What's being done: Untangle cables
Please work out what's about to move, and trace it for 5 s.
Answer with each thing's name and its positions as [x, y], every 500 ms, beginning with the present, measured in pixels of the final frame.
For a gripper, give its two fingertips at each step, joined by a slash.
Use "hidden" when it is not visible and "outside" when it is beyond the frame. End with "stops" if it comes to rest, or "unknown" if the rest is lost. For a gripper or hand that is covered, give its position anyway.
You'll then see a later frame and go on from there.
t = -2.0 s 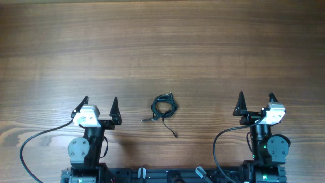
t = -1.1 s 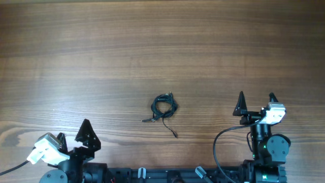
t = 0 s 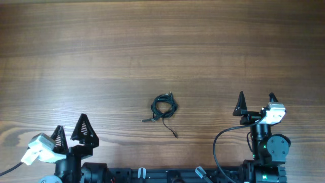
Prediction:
tangled black cable bundle: [164, 108] [164, 108] [164, 108] [164, 108] [164, 108] [164, 108] [164, 108] [161, 108] [160, 102] [158, 92] [157, 92]
robot's left gripper: [61, 125]/[83, 114] [72, 108]/[95, 95] [100, 78]/[122, 65] [120, 85]/[140, 72] [137, 91]/[156, 86] [139, 98]/[155, 95] [144, 103]/[160, 102] [150, 108]/[153, 107] [149, 107]/[150, 106] [146, 97]/[146, 96] [146, 98]/[146, 97]
robot's right gripper: [242, 92]/[270, 93] [242, 92]/[270, 93] [242, 92]/[270, 93] [242, 92]/[270, 93] [242, 92]/[270, 93] [242, 92]/[270, 93] [242, 92]/[270, 93] [242, 92]/[270, 93] [242, 92]/[270, 93] [241, 91]/[267, 94] [245, 89]/[246, 97]

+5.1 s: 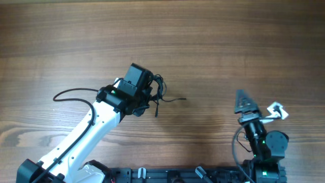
tangled black cable bundle: [157, 91] [161, 89] [166, 87] [167, 88] [170, 92] [173, 96] [171, 103] [169, 103] [169, 103] [171, 105] [171, 105]
robot's left gripper: [146, 97]/[146, 97] [148, 87]/[148, 87] [155, 87]/[155, 87] [157, 89]/[157, 88] [161, 91]/[164, 90] [152, 82]/[164, 86] [160, 90]/[172, 102] [149, 74]/[163, 86] [152, 81]/[160, 87] [161, 94]/[166, 99] [172, 97]/[172, 98]
robot's right gripper: [237, 90]/[243, 98] [217, 90]/[225, 89] [198, 92]/[200, 97] [177, 95]/[179, 98] [176, 94]/[176, 94] [175, 100]/[175, 101] [173, 106]/[173, 106] stops

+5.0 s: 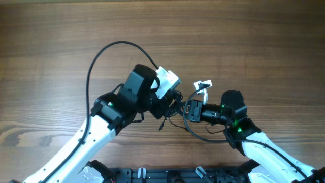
tangled black cable bundle: [171, 105] [173, 115] [164, 134] [164, 134] [164, 134] [170, 130] [168, 114] [164, 98] [165, 98] [167, 95] [168, 95]
robot's left gripper: [172, 97]/[172, 98] [158, 84]/[177, 102] [140, 83]/[164, 93] [143, 105]/[164, 112] [161, 109]/[175, 119] [169, 118]/[169, 118] [150, 97]/[151, 97] [139, 90]/[162, 87] [140, 88]/[159, 93] [154, 87]/[154, 87] [137, 105]/[158, 94]
robot's right gripper: [172, 107]/[173, 107] [172, 106]/[174, 106] [169, 104]/[177, 105] [196, 80]/[202, 87] [216, 82]/[216, 88] [215, 83]/[215, 88] [214, 86]/[214, 93] [214, 86]/[214, 93] [214, 84]/[216, 92] [215, 84]/[217, 93] [216, 84]/[218, 96]

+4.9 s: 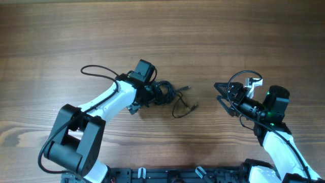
tangled black cable bundle: [168, 95] [168, 95] [166, 94] [165, 89] [158, 82] [156, 87] [165, 90] [157, 84] [158, 83] [160, 84] [161, 84]
robot's left gripper: [138, 107]/[157, 95] [143, 76]/[163, 85] [149, 81]/[158, 87] [151, 87]/[151, 87] [141, 77]/[142, 77] [141, 80]/[142, 80] [161, 84]/[162, 84] [152, 77]/[153, 77] [141, 76]/[142, 76] [147, 79]/[148, 79] [156, 76]/[157, 77]
robot's right gripper: [215, 85]/[218, 97] [216, 84]/[219, 96] [216, 84]/[219, 96] [215, 86]/[217, 96] [189, 82]/[194, 86] [187, 76]/[188, 79] [175, 78]/[176, 81] [186, 64]/[191, 77] [169, 82]/[172, 82] [163, 90]/[166, 89] [165, 93]/[169, 95]

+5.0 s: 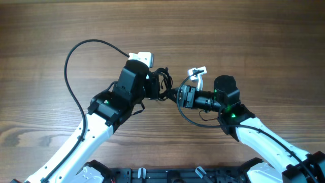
tangled black cable bundle: [161, 84] [166, 89] [160, 88] [144, 80] [133, 74] [142, 78] [153, 84] [158, 87] [161, 91] [162, 94] [165, 93]
robot's left gripper: [156, 76]/[157, 77] [162, 80]/[163, 80] [146, 80]/[147, 80] [125, 77]/[126, 77] [118, 67]/[118, 67] [130, 71]/[130, 71] [142, 79]/[142, 79] [134, 75]/[135, 75] [150, 77]/[150, 77] [146, 79]/[165, 85] [143, 83]/[163, 75]
robot's right gripper: [165, 93]/[169, 95] [166, 94]/[166, 94] [167, 89]/[167, 89] [177, 86]/[177, 86] [181, 87]/[186, 90] [155, 93]/[170, 89] [199, 89]/[215, 104] [182, 92]/[200, 100] [166, 87]/[177, 83] [168, 88]/[168, 87] [170, 84]/[171, 84]

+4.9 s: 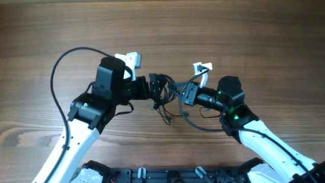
tangled black cable bundle: [165, 94] [167, 90] [169, 88] [167, 87] [154, 84] [152, 86] [151, 88] [147, 87] [143, 83] [147, 84] [151, 86]
robot's left gripper: [143, 81]/[165, 79] [148, 105]/[155, 79] [164, 106]/[164, 87] [163, 88]/[163, 88] [145, 76]/[145, 76] [144, 80]/[144, 80] [147, 81]/[147, 81] [132, 84]/[132, 84] [130, 79]/[130, 79] [141, 80]/[141, 80] [143, 80]/[143, 80]
robot's right gripper: [169, 85]/[170, 85] [174, 79]/[175, 79] [175, 79]/[175, 79] [175, 82]/[178, 85] [171, 87]/[179, 82] [171, 87]/[174, 85] [163, 94]/[163, 94] [180, 99]/[180, 99] [174, 83]/[182, 85] [167, 81]/[178, 78] [170, 87]/[186, 85]

